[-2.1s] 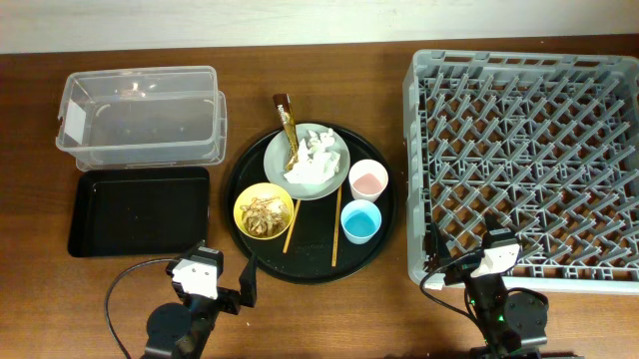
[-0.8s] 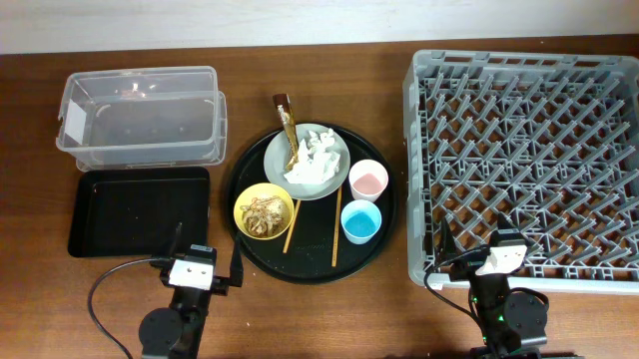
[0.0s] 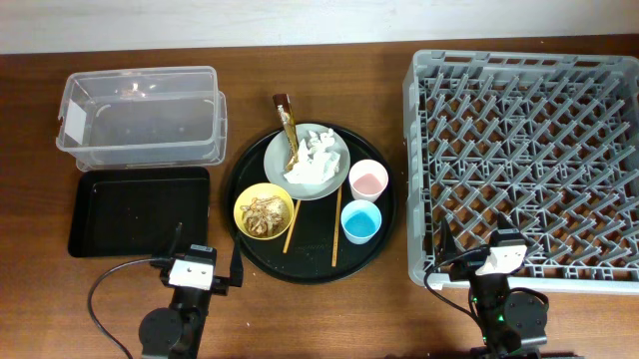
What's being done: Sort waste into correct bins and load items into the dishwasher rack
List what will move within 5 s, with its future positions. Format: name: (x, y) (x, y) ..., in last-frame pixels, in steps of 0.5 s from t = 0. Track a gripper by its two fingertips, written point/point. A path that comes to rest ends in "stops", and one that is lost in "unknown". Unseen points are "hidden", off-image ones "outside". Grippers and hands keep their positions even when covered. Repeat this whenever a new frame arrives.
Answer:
brown and gold wrapper: (287, 131) (287, 131) (287, 131) (287, 130) (288, 115) (289, 101) (285, 89) (200, 110) (155, 122) stops
large crumpled white napkin: (312, 165) (312, 165) (312, 165) (311, 164) (308, 161) (305, 157) (298, 153) (230, 143) (194, 138) stops
robot's left gripper: (183, 224)/(237, 234) (185, 230)/(238, 236) (188, 208)/(241, 213) (217, 146)/(267, 153) (277, 136)/(308, 139) (297, 142)/(300, 143) (279, 106)/(279, 106) (130, 73)/(130, 73) (176, 95)/(202, 90) (306, 134)/(335, 147) (312, 149)/(312, 149)

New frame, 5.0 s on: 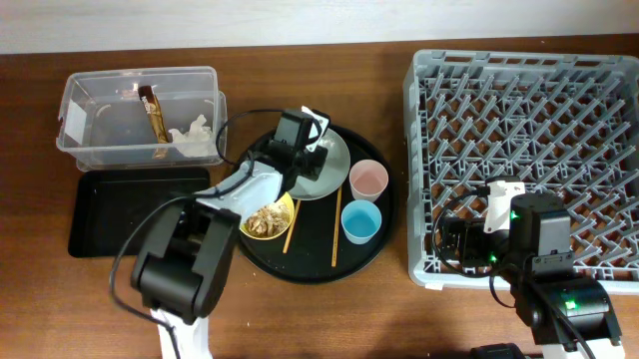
small crumpled white napkin: hidden (198, 99) (198, 116) (198, 127) stops
yellow bowl: (264, 211) (264, 211) (264, 211) (264, 211) (264, 211) (249, 208) (212, 199) (175, 191) (168, 185) (182, 180) (204, 182)
beige food scraps: (264, 215) (264, 215) hidden hidden hidden hidden hidden (151, 219) stops
robot's left gripper: (314, 150)/(314, 150) (187, 108)/(190, 108) (211, 159)/(259, 161) (278, 213)/(306, 222) (291, 221)/(299, 224) (288, 222)/(288, 222) (203, 191)/(203, 191) (170, 179)/(170, 179) (145, 172)/(145, 172) (143, 171)/(143, 171) (228, 167)/(228, 167)

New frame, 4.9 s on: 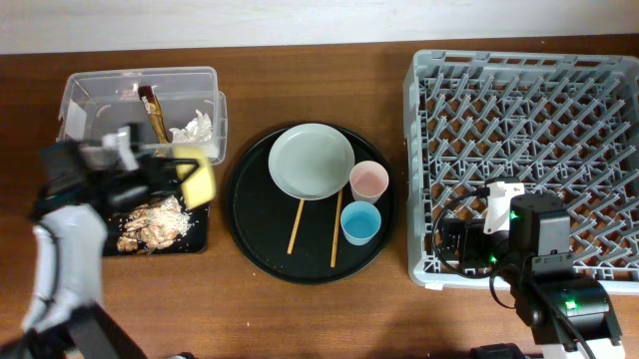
yellow bowl: (194, 177) (245, 201) (266, 212) stops
blue cup: (360, 222) (360, 222) (360, 222) (356, 233) (339, 160) (363, 165) (369, 169) (374, 171) (399, 178) hidden hidden
robot's left gripper: (197, 164)/(197, 164) (287, 209)/(287, 209) (290, 176)/(312, 182) (351, 224)/(354, 226) (324, 159)/(324, 159) (351, 164)/(351, 164) (357, 170)/(357, 170) (364, 176)/(364, 176) (285, 184)/(310, 177) (237, 178)/(267, 173) (237, 178)/(266, 173)
robot's right gripper: (440, 222)/(492, 220) (440, 222)/(492, 220) (440, 222)/(492, 220) (440, 222)/(492, 220) (434, 199)/(485, 196) (373, 196)/(397, 171) (370, 197)/(381, 161) (372, 192)/(380, 166) (388, 200)/(406, 190) (536, 166)/(569, 173) (583, 207)/(608, 225)

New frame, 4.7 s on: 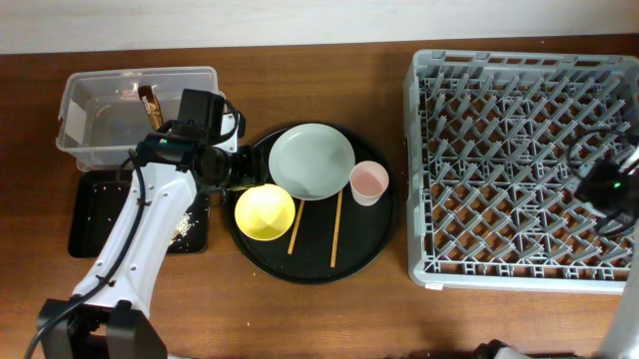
pink cup: (368, 182) (368, 182) (368, 182) (368, 182) (365, 187) (344, 145) (350, 146) (362, 161) (423, 159) (527, 166) (556, 195)
robot's left gripper: (237, 178)/(266, 173) (237, 178)/(266, 173) (236, 178)/(267, 173) (305, 136)/(340, 142) (348, 182)/(360, 185) (337, 144)/(337, 144) (360, 159)/(360, 159) (363, 164)/(363, 164) (310, 173)/(333, 165) (243, 179)/(279, 174) (243, 179)/(278, 174)
robot's right gripper: (587, 187)/(616, 203) (580, 210)/(608, 229) (555, 190)/(593, 222) (478, 172)/(527, 187) (469, 173)/(520, 186) (465, 173)/(514, 181) (363, 187)/(380, 163) (363, 180)/(371, 162) (415, 181)/(436, 175) (557, 165)/(587, 179) (534, 187)/(579, 207)

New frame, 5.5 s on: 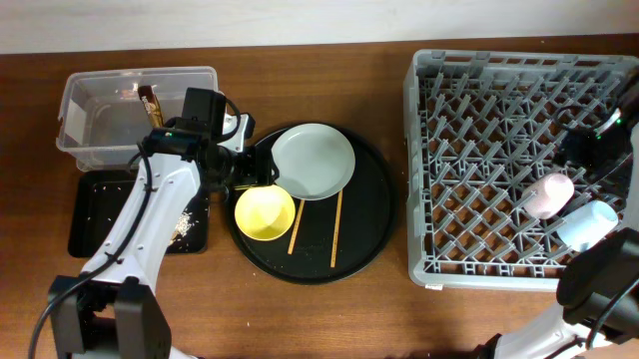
grey plate: (312, 162) (312, 162) (312, 162) (312, 162) (312, 162) (335, 147) (392, 109) (450, 72) (537, 70) (616, 94) (598, 117)
wooden chopstick: (302, 202) (302, 202) (302, 202) (302, 202) (302, 202) (306, 203) (316, 203) (326, 204) stops
robot's left gripper: (243, 179)/(278, 174) (243, 179)/(278, 174) (243, 179)/(278, 174) (243, 179)/(278, 174) (238, 185)/(275, 180) (191, 196)/(233, 186) stops
robot's right gripper: (560, 169)/(602, 190) (596, 189)/(633, 216) (603, 210)/(637, 238) (583, 223)/(621, 255) (506, 150)/(548, 168) (334, 170)/(368, 161) (346, 180)/(354, 179) (417, 105)/(418, 105) outside outside (593, 98)/outside

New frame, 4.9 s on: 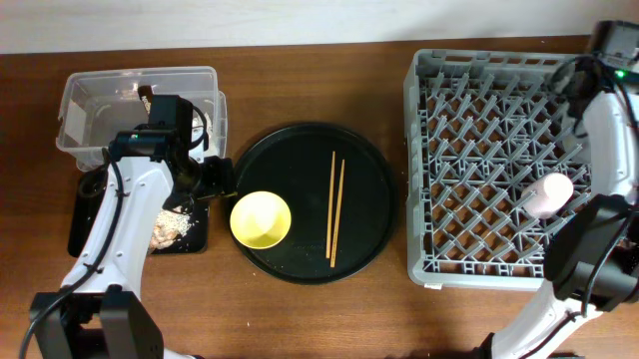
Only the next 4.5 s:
yellow bowl: (261, 219) (261, 219) (261, 219) (261, 219) (260, 218) (261, 223) (265, 238) stops
wooden chopstick: (337, 213) (337, 213) (337, 213) (337, 213) (344, 214) (358, 209) (392, 192) (434, 186) hidden (434, 186)
robot's right gripper: (617, 110)/outside (406, 123)/(454, 121) (334, 213)/(367, 208) (331, 218)/(361, 210) (339, 221)/(365, 216) (352, 222)/(353, 222) (423, 160)/(424, 160) (425, 187)/(439, 188) (345, 190)/(365, 185) (335, 224)/(338, 223)

